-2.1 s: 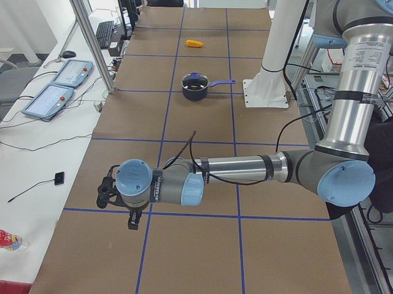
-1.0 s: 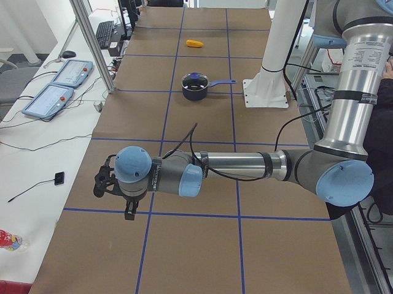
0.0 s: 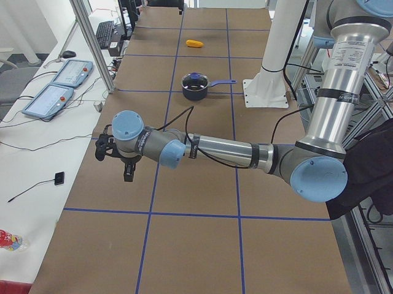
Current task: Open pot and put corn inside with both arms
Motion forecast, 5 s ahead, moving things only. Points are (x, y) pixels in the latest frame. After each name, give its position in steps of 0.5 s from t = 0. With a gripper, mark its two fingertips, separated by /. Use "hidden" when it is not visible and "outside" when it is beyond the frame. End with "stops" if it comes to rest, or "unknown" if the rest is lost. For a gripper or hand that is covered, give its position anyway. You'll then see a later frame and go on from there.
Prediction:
robot's left gripper: (130, 178)/(134, 156) (141, 146)/(143, 127) (160, 116)/(159, 100) (177, 92)/(175, 78) (190, 84)/(187, 71) (196, 81)/(194, 68) (197, 80)/(195, 68) (197, 80)/(195, 68) (197, 79)/(194, 67) (195, 77)/(192, 65) (191, 76)/(189, 65)
robot's right gripper: (181, 14)/(182, 11) (181, 24)/(182, 20) (186, 31)/(187, 27) (189, 38)/(190, 34) (191, 42)/(193, 37) (193, 44)/(194, 39) (193, 45)/(194, 40) (192, 46)/(193, 43) (192, 46)/(192, 45) (188, 45)/(189, 43) (186, 43)/(187, 42)

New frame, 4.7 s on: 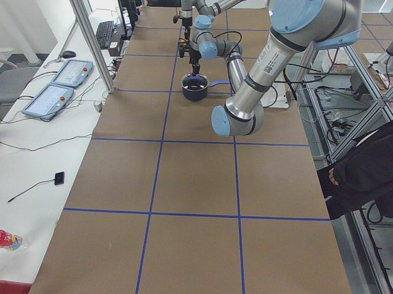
glass lid with blue knob: (195, 80) (195, 80) (195, 80) (195, 80) (195, 80) (195, 80) (196, 80) (196, 79) (193, 92) (189, 108) (185, 130)
yellow corn cob: (189, 41) (188, 41) (188, 40) (187, 40) (187, 39) (187, 39) (185, 37) (183, 36) (182, 42) (183, 51) (190, 63)
robot's left gripper: (193, 76)/(191, 65) (191, 77)/(189, 67) (191, 79)/(189, 69) (193, 80)/(192, 71) (194, 82)/(192, 72) (193, 81)/(192, 74) (193, 81)/(192, 74) (195, 79)/(194, 72) (193, 88)/(194, 81) (186, 108)/(188, 101) (181, 130)/(185, 121)
robot's right gripper: (187, 44)/(188, 43) (186, 43)/(187, 41) (186, 42)/(187, 41) (186, 41)/(186, 40) (186, 41)/(186, 40) (185, 41)/(186, 40) (185, 41)/(186, 40) (181, 38)/(182, 37) (176, 39)/(178, 38) (181, 54)/(183, 53) (187, 65)/(189, 63)

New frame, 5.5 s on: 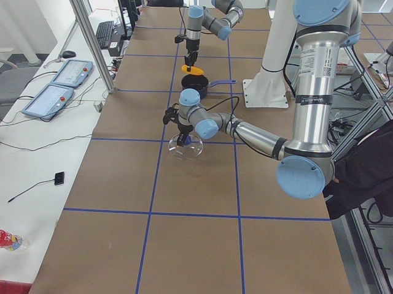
glass lid with blue knob: (185, 146) (185, 153) (185, 160) (185, 162) (185, 162) (185, 162) (185, 162) (185, 162) hidden hidden hidden
yellow corn cob: (192, 70) (192, 73) (193, 77) (193, 77) (194, 78) (196, 80) (194, 86) stops
robot's left gripper: (181, 146)/(186, 137) (181, 157)/(186, 148) (181, 160)/(186, 151) (180, 162)/(185, 152) (179, 160)/(185, 148) (178, 156)/(185, 143) (175, 155)/(182, 141) (167, 162)/(175, 147) (156, 175)/(166, 160) (149, 194)/(160, 178) (147, 202)/(159, 185)
robot's right gripper: (189, 72)/(191, 71) (189, 78)/(191, 76) (189, 79)/(191, 77) (189, 79)/(191, 77) (190, 79)/(192, 77) (193, 81)/(195, 79) (189, 78)/(194, 73) (178, 58)/(181, 53) (174, 41)/(175, 36) (176, 25)/(177, 21) (180, 17)/(181, 12)

